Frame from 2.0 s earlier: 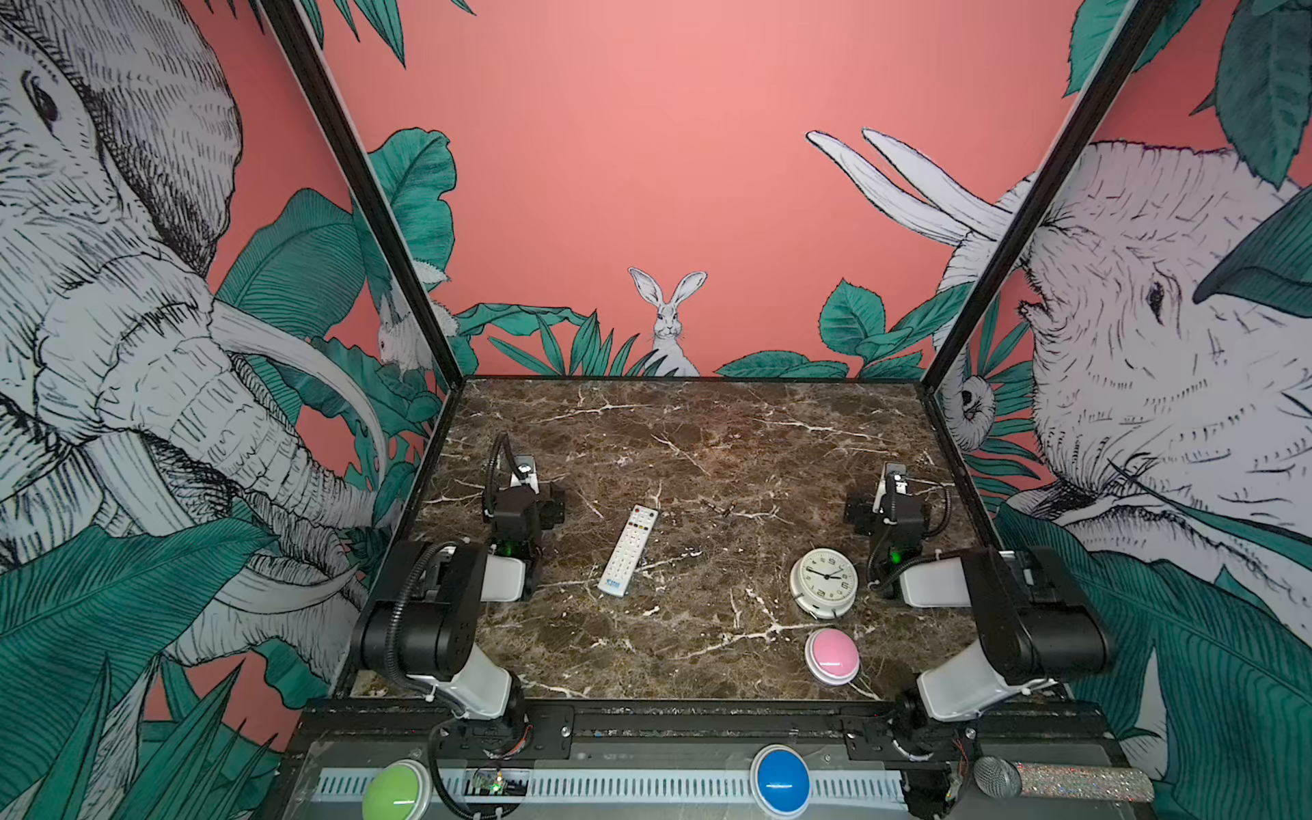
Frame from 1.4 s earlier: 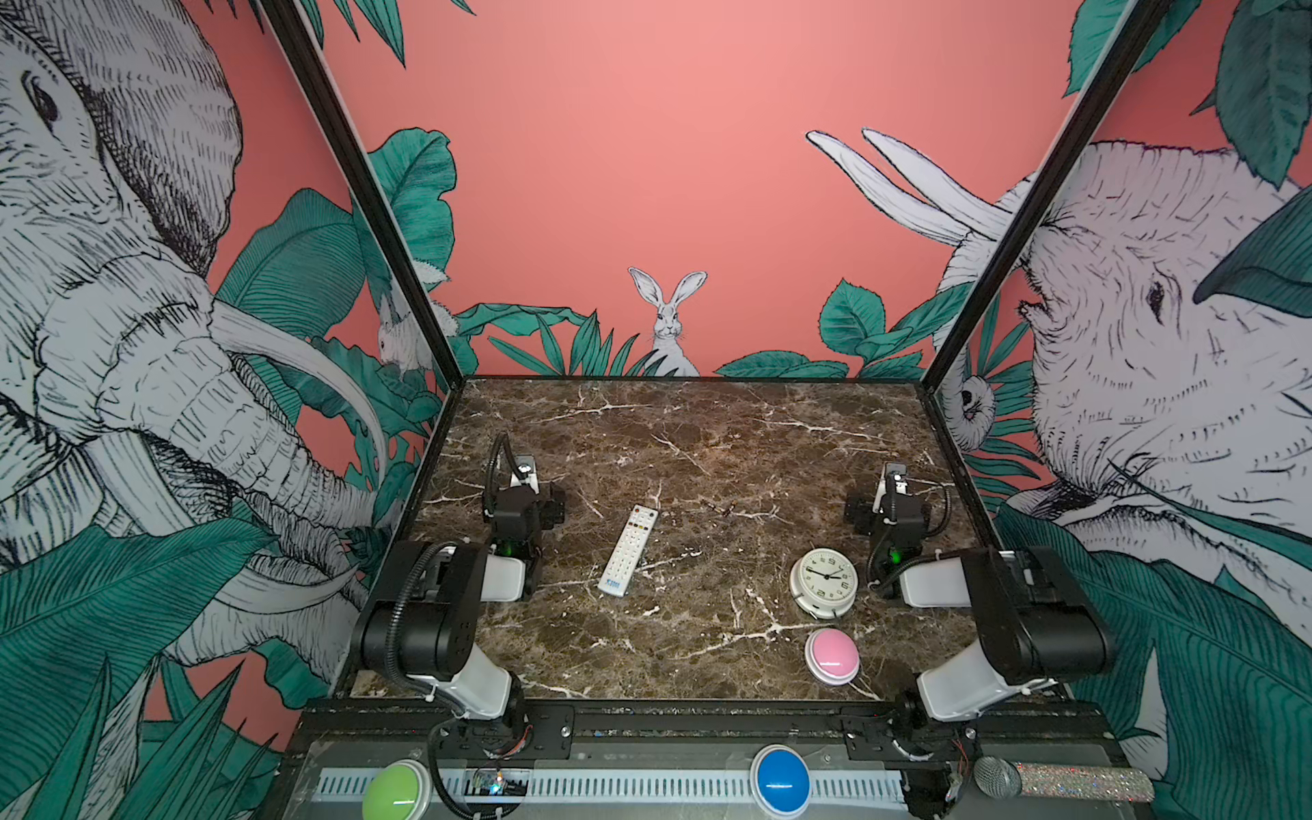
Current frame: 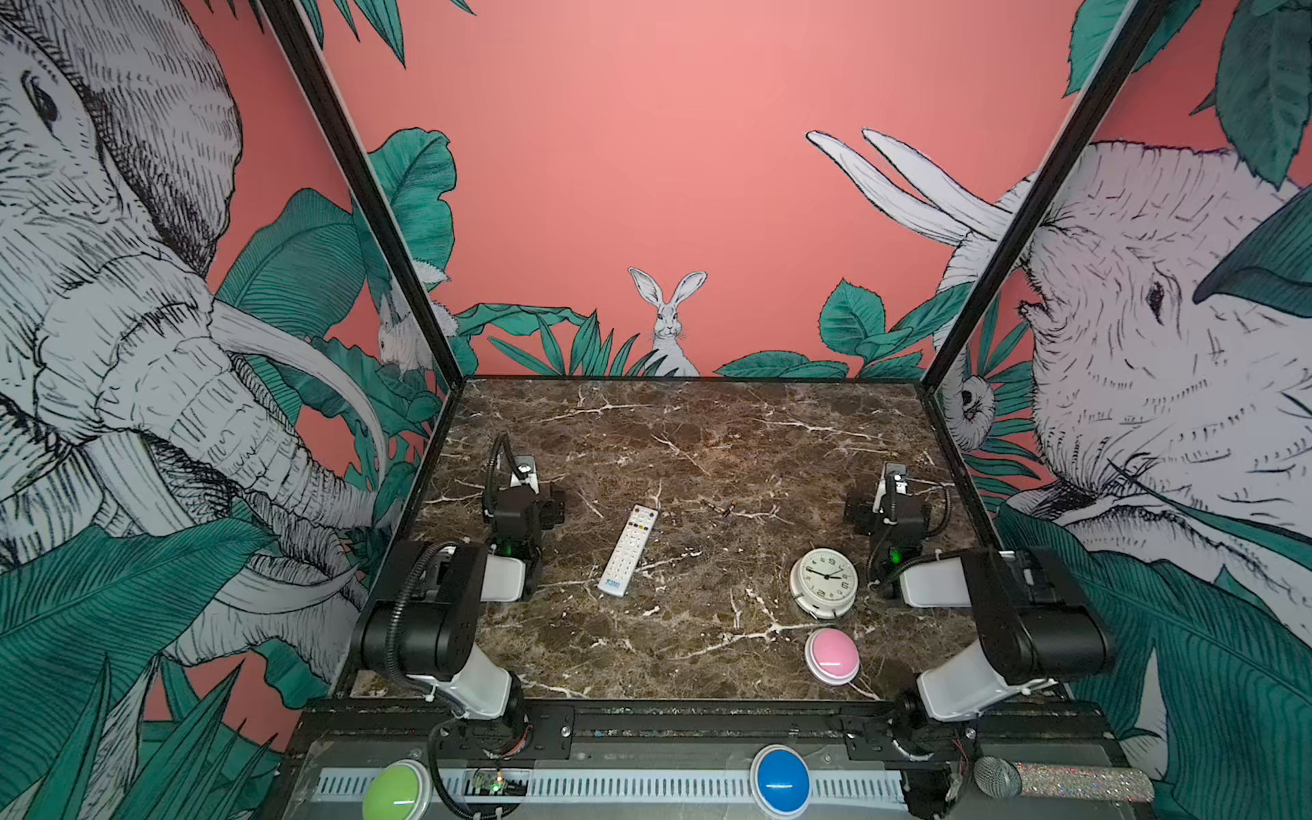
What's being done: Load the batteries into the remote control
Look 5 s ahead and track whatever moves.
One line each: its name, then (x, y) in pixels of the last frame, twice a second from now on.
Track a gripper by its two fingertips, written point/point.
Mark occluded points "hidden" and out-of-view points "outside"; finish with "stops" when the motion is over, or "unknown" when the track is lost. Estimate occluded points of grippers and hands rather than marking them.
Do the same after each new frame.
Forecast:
robot's left gripper: (500, 486)/(549, 484) (499, 485)/(548, 483) (491, 466)/(544, 460) (574, 497)/(623, 500) (615, 523)/(661, 532) (620, 530)/(665, 540) (617, 530)/(658, 541) (619, 533)/(652, 541) (625, 533)/(651, 539) (626, 535)/(649, 540) (632, 521)/(655, 524)
robot's right gripper: (859, 489)/(909, 497) (863, 480)/(914, 487) (847, 472)/(898, 479) (793, 494)/(840, 490) (768, 513)/(812, 501) (767, 521)/(810, 507) (767, 522)/(809, 507) (767, 522)/(809, 507) (768, 521)/(809, 507) (763, 518)/(804, 505) (756, 514)/(794, 499)

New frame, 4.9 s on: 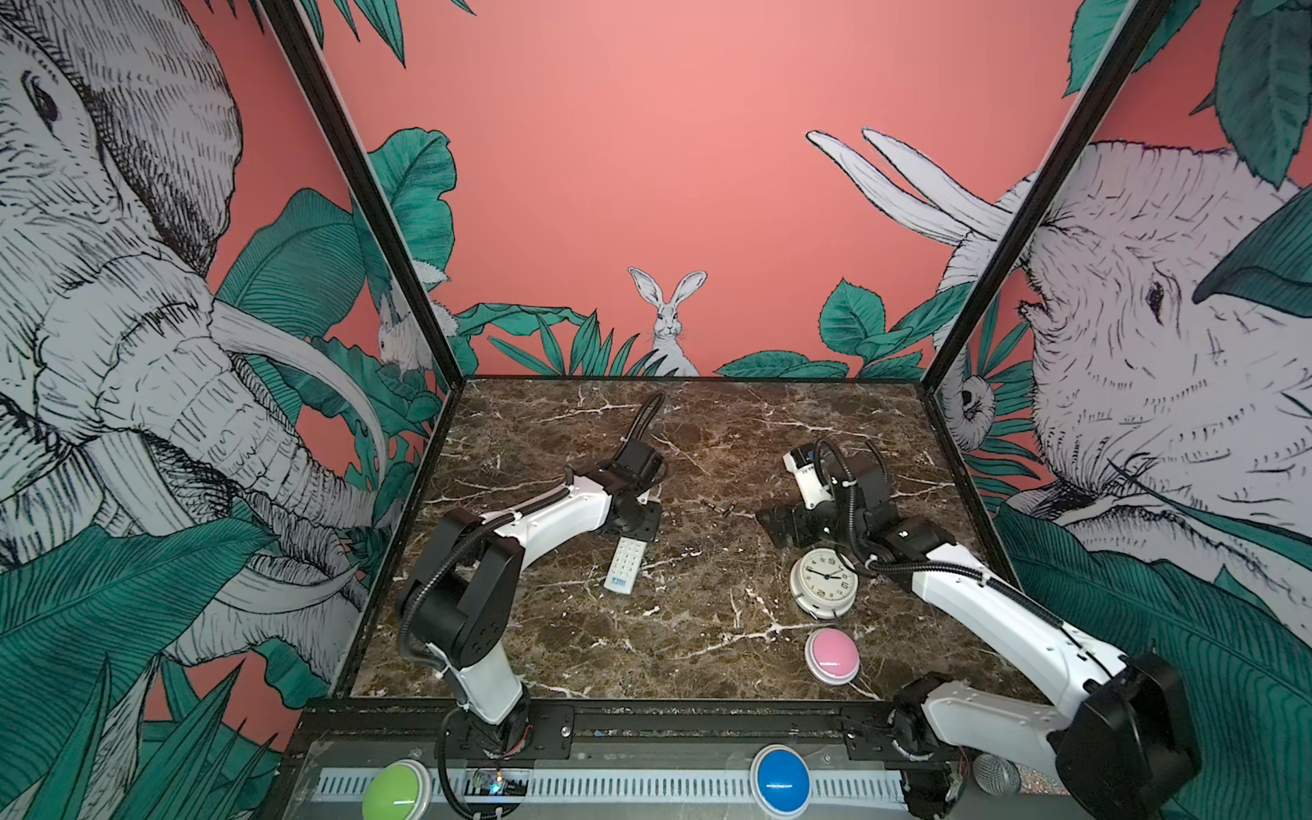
white remote control: (631, 549) (647, 522) (663, 495) (679, 467) (687, 474) (692, 479) (700, 470) (709, 467) stops
robot's left gripper: (629, 524)/(653, 529) (636, 486)/(658, 487) (656, 450)/(674, 453) (678, 441)/(689, 448) (688, 448)/(696, 457) (695, 453)/(703, 463) (688, 444)/(705, 459) (676, 441)/(706, 453) (693, 448)/(722, 455) (712, 448)/(732, 452) (721, 447)/(728, 448)
robot's right gripper: (757, 515)/(797, 500) (747, 513)/(778, 495) (727, 517)/(742, 494) (706, 524)/(709, 497) (685, 527)/(681, 498) (680, 524)/(676, 507) (680, 520)/(680, 505) (699, 498)/(714, 487) stops

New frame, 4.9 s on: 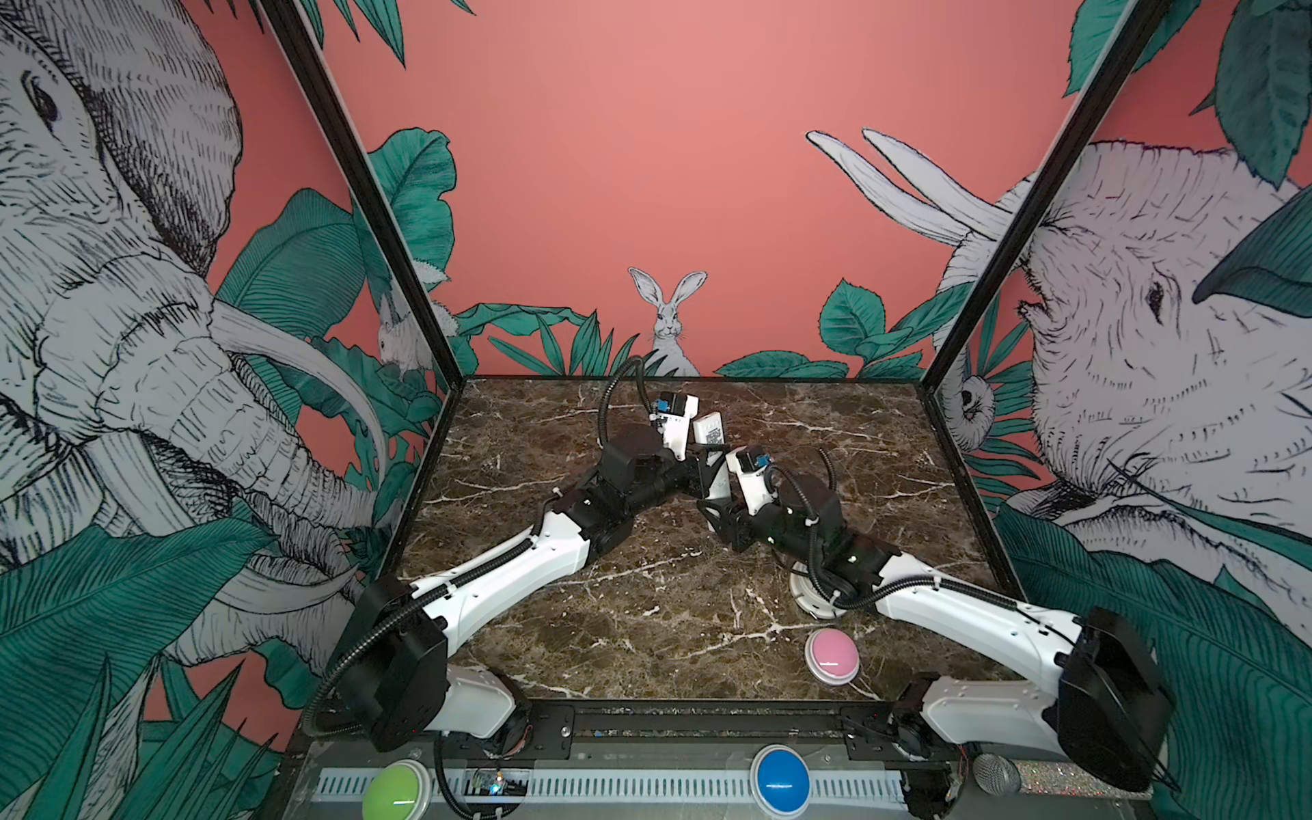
white remote control: (713, 474) (707, 483) (700, 493) (693, 502) (693, 515) stops
small white battery cover: (718, 506) (709, 517) (701, 527) (693, 537) (691, 551) stops
robot's left gripper: (721, 446)/(728, 447) (719, 449)/(726, 451) (708, 455)/(714, 457) (705, 479)/(712, 480) (710, 491)/(715, 493) stops
robot's right gripper: (698, 504)/(716, 492) (692, 514)/(719, 492) (706, 557)/(729, 510) (712, 589)/(722, 531) (702, 597)/(705, 539) (697, 595)/(700, 537) (694, 593)/(697, 535) (691, 590)/(695, 530) (688, 591)/(692, 532) stops

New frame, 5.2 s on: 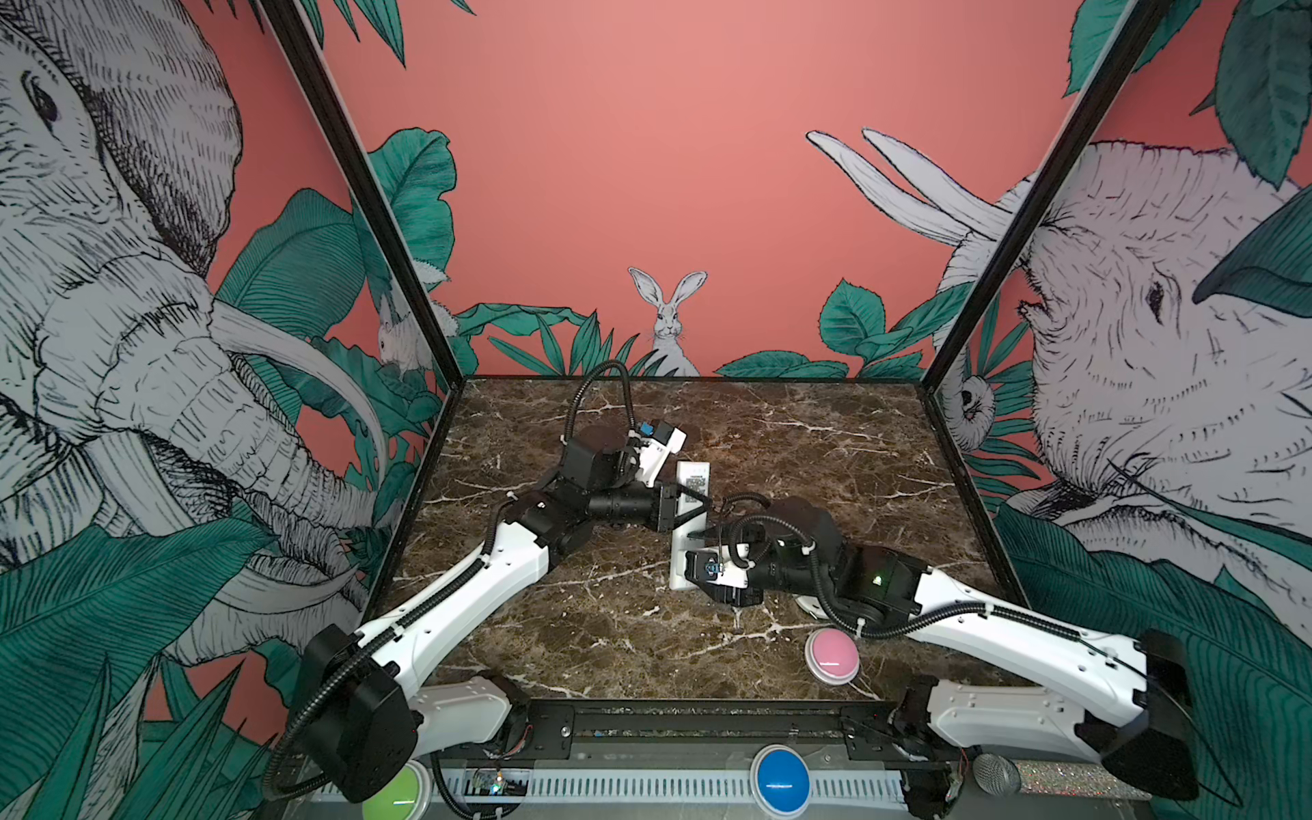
robot's left gripper: (707, 502)/(712, 504) (707, 510)/(712, 511) (707, 512)/(712, 514) (705, 515)/(710, 517) (706, 510)/(711, 511) (707, 499)/(712, 501) (688, 491)/(695, 490) (679, 478)/(686, 477) stops
robot's right gripper: (687, 580)/(689, 543) (689, 578)/(690, 552) (690, 574)/(690, 556) (690, 575)/(691, 559) (692, 592)/(692, 550) (695, 595)/(699, 540) (695, 550)/(722, 506) (687, 535)/(719, 516) (674, 541)/(704, 523) (672, 535)/(696, 521) (674, 533)/(690, 524)

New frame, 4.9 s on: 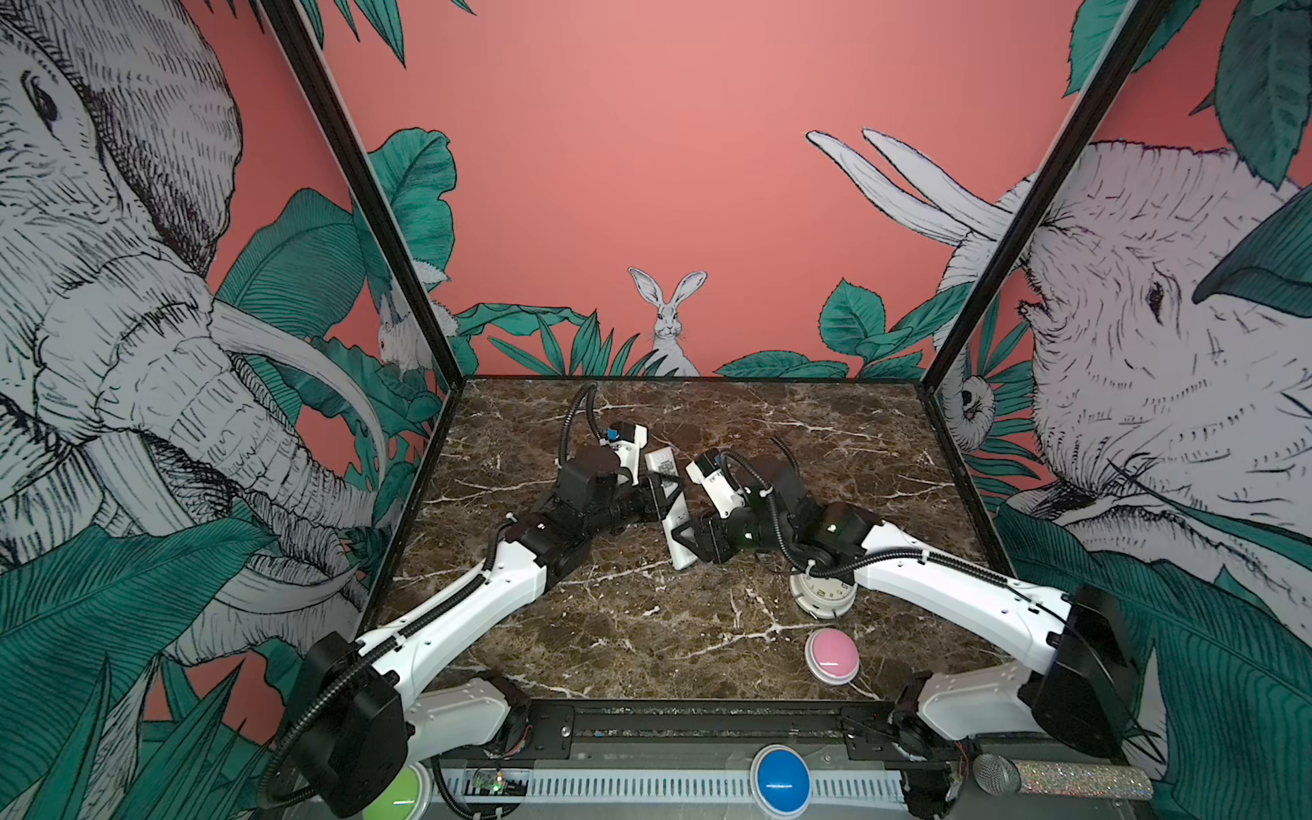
white remote control: (672, 508) (670, 508) (670, 508) (670, 508) (669, 510) (659, 510) (639, 514) (629, 518) (633, 520) (639, 515) (643, 515)
small white battery cover: (681, 543) (681, 543) (681, 543) (681, 543) (684, 542) (696, 541) (737, 546) stops
robot's left gripper: (678, 483)/(685, 482) (677, 483)/(684, 482) (677, 483)/(684, 482) (677, 483)/(683, 482) (674, 484)/(681, 483) (668, 485)/(674, 484) (643, 489)/(649, 487) (636, 495)/(642, 493) (638, 498)/(644, 497) (645, 492)/(651, 491) (649, 490)/(654, 489)
robot's right gripper: (674, 534)/(690, 524) (675, 530)/(687, 523) (675, 529)/(685, 523) (677, 529)/(685, 524) (680, 526)/(688, 521) (680, 527)/(693, 519) (716, 526)/(732, 516) (717, 515)/(734, 503) (722, 498)/(739, 492) stops

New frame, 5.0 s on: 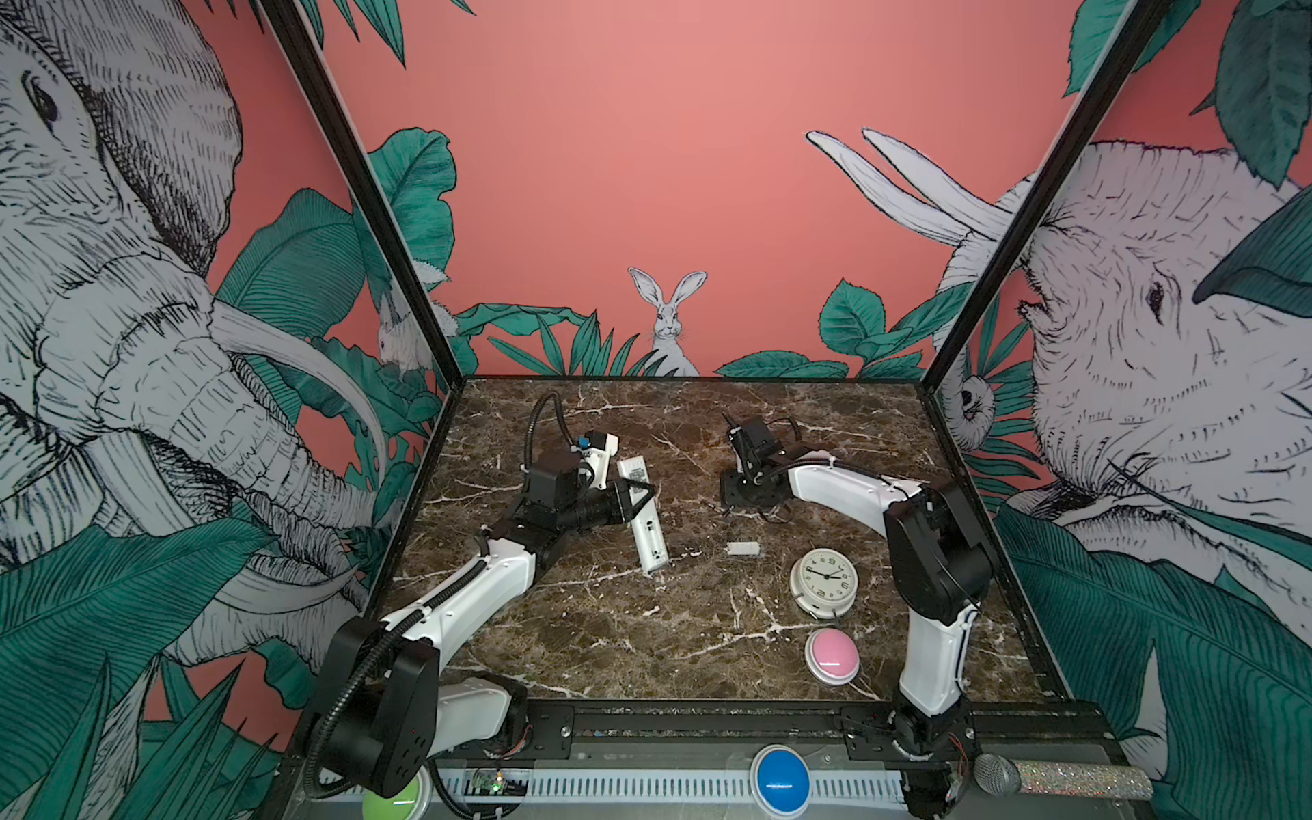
white remote control: (644, 515) (646, 515) (646, 516) (645, 517) (644, 517) (641, 517) (638, 520) (632, 528) (628, 534) (626, 537) (623, 543)
robot's left gripper: (649, 490)/(654, 489) (652, 490)/(657, 489) (652, 492)/(658, 491) (651, 491)/(656, 490) (650, 491)/(656, 490) (649, 494)/(655, 493) (647, 496)/(652, 495) (639, 503)/(644, 502) (633, 510)/(639, 510) stops
robot's right gripper: (721, 494)/(745, 496) (722, 496)/(745, 498) (722, 504)/(743, 505) (722, 505)/(736, 506) (731, 507)/(734, 507) (734, 514)/(737, 514) (716, 530)/(718, 530) (719, 582)/(722, 581) (720, 600)/(722, 599) stops

